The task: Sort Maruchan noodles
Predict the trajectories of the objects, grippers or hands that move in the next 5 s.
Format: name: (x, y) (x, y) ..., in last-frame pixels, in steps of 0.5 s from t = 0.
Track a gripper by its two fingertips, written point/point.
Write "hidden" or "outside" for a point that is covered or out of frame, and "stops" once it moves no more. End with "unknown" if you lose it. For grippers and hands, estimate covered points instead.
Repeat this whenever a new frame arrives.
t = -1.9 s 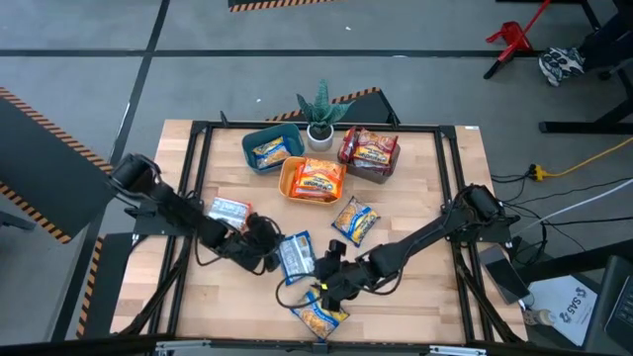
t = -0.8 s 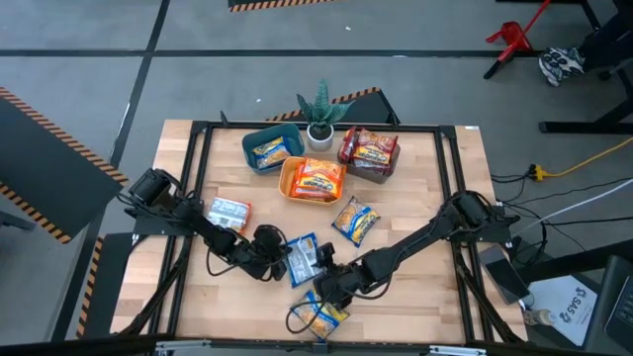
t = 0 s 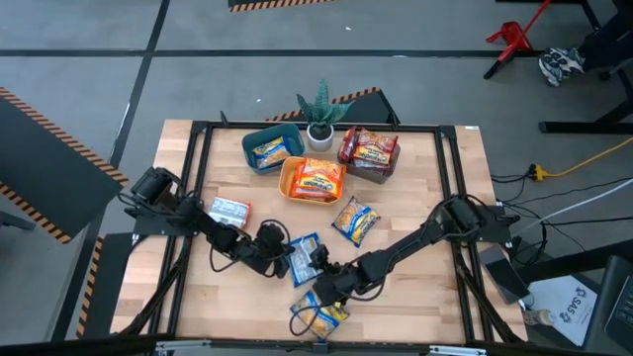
blue noodle packet: (304, 260) (307, 256) (304, 255) (297, 215) (290, 174) (284, 133) (285, 136) (286, 138) (284, 140) (278, 147) (278, 149)
robot's left gripper: (291, 250)/(291, 250) (294, 252)/(294, 252) (294, 253)/(294, 253) (270, 226)/(270, 226) (238, 197)/(238, 197) (238, 195)/(238, 195) (238, 195)/(238, 195) (238, 195)/(238, 195) (238, 195)/(238, 195) (241, 193)/(241, 193) (240, 180)/(240, 180)
robot's right gripper: (318, 279)/(310, 265) (316, 265)/(312, 255) (311, 261)/(309, 255) (294, 227)/(292, 221) (278, 150)/(282, 142) (282, 141)/(287, 136) (284, 138)/(289, 134) (285, 144)/(291, 140) (286, 142)/(297, 136) (271, 147)/(279, 140) (275, 153)/(276, 152)

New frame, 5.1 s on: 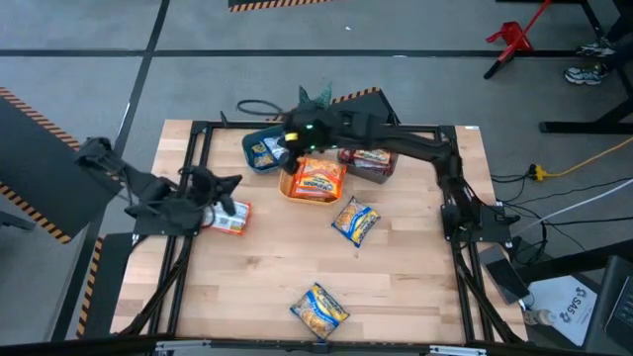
blue noodle packet: (278, 149) (282, 148) (281, 148) (283, 145) (289, 137) (296, 137) stops
blue noodle packet: (319, 311) (319, 311) (319, 311) (319, 311) (319, 311) (319, 311) (319, 311) (319, 311) (320, 305) (320, 298) (320, 291)
robot's left gripper: (243, 177)/(243, 177) (270, 167)/(270, 167) (270, 163)/(270, 163) (277, 152)/(277, 152) (294, 132)/(294, 132) (295, 133)/(295, 133) (287, 154)/(287, 154) (285, 271)/(285, 271) (303, 313)/(303, 313) (305, 305)/(305, 305) (306, 282)/(306, 282)
robot's right gripper: (277, 148)/(277, 147) (327, 118)/(327, 118) (342, 135)/(343, 135) (342, 139)/(342, 138) (342, 140)/(342, 139) (346, 150)/(346, 150) (369, 206)/(369, 205) (340, 282)/(340, 282) (345, 288)/(345, 287) (345, 282)/(345, 281) (346, 290)/(346, 288)

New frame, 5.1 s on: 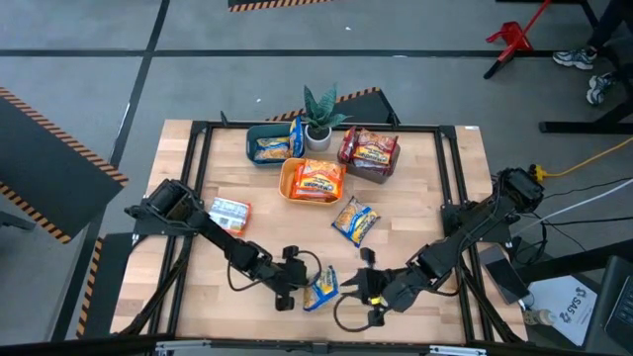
blue noodle packet: (320, 290) (319, 290) (319, 290) (316, 290) (292, 260) (269, 160) (261, 134) (269, 135) (274, 136) (270, 139) (266, 141)
robot's left gripper: (306, 282)/(306, 282) (305, 281)/(305, 281) (306, 280)/(306, 280) (305, 280)/(305, 280) (277, 239)/(277, 239) (242, 203)/(242, 203) (235, 192)/(235, 192) stops
robot's right gripper: (342, 293)/(341, 287) (333, 303)/(327, 279) (326, 301)/(319, 281) (322, 293)/(320, 288) (294, 266)/(294, 259) (271, 170)/(274, 165) (261, 134)/(266, 130) (271, 135)/(276, 132) (278, 134)/(283, 132) (283, 137)/(288, 135) (274, 142)/(281, 138)

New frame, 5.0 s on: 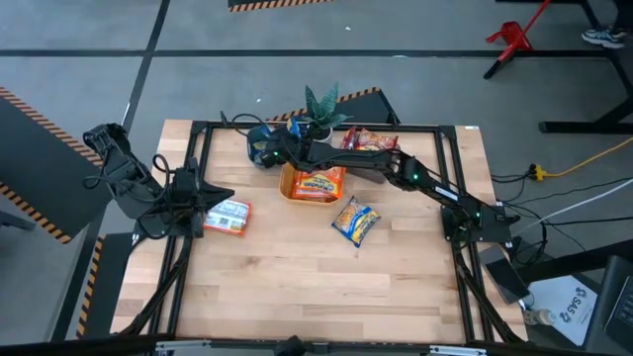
blue noodle packet: (356, 221) (356, 221) (356, 221) (356, 221) (356, 221) (356, 221) (356, 221) (356, 221) (356, 221) (356, 221) (346, 229)
robot's left gripper: (235, 192)/(235, 192) (235, 194)/(235, 194) (235, 197)/(235, 197) (235, 197)/(235, 197) (235, 196)/(235, 196) (235, 197)/(235, 197) (235, 197)/(235, 197) (239, 200)/(239, 200) (267, 241)/(267, 241) (279, 274)/(279, 274) (292, 286)/(292, 286)
robot's right gripper: (274, 142)/(281, 138) (256, 147)/(267, 138) (249, 158)/(259, 146) (255, 153)/(256, 152) (256, 154)/(256, 154) (262, 152)/(262, 152) (262, 152)/(262, 152) (303, 135)/(303, 135) (369, 172)/(369, 172) (365, 211)/(365, 211) (361, 216)/(361, 216)

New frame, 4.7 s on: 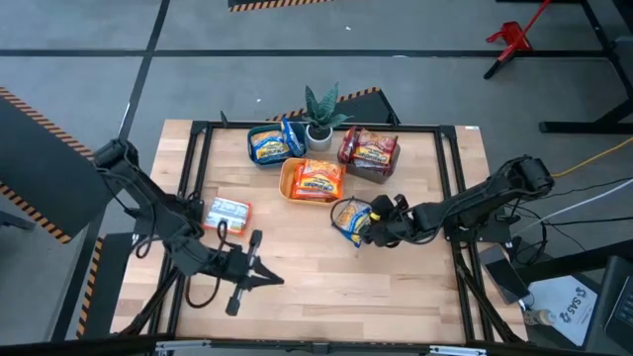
blue noodle packet: (356, 221) (340, 235) (333, 242) (334, 242) (334, 241) (327, 244) (316, 249) (317, 247) (319, 245) (328, 247) (337, 248)
robot's left gripper: (283, 282)/(283, 282) (292, 286)/(292, 286) (290, 257)/(290, 257) (318, 248)/(318, 248) (325, 246)/(325, 246) (318, 250)/(318, 250) (318, 250)/(318, 250) (319, 249)/(319, 249) (320, 244)/(320, 244) (324, 243)/(324, 243) (333, 244)/(333, 244)
robot's right gripper: (366, 212)/(366, 212) (350, 224)/(350, 224) (325, 240)/(325, 240) (348, 233)/(348, 233) (362, 235)/(362, 235) (354, 234)/(363, 228) (335, 246)/(345, 233) (321, 266)/(328, 250) (324, 261)/(332, 245) (324, 264)/(332, 248) (324, 267)/(331, 250)

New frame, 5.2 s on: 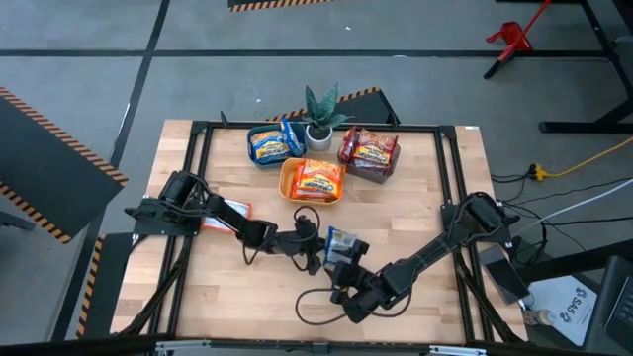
blue noodle packet: (340, 249) (346, 252) (347, 253) (341, 247) (337, 247) (334, 243) (290, 200) (259, 146) (257, 132) (260, 133) (263, 134)
robot's left gripper: (334, 245)/(334, 245) (335, 247)/(335, 247) (338, 252)/(338, 252) (346, 260)/(346, 260) (344, 260)/(344, 260) (320, 233)/(320, 233) (254, 183)/(254, 183) (225, 170)/(225, 170) stops
robot's right gripper: (325, 267)/(332, 250) (331, 275)/(340, 259) (339, 273)/(349, 258) (338, 260)/(349, 246) (340, 253)/(344, 249) (337, 250)/(340, 246) (288, 221)/(292, 216) (259, 151)/(263, 149) (257, 131)/(261, 131) (260, 135)/(264, 134) (262, 135)/(267, 135)

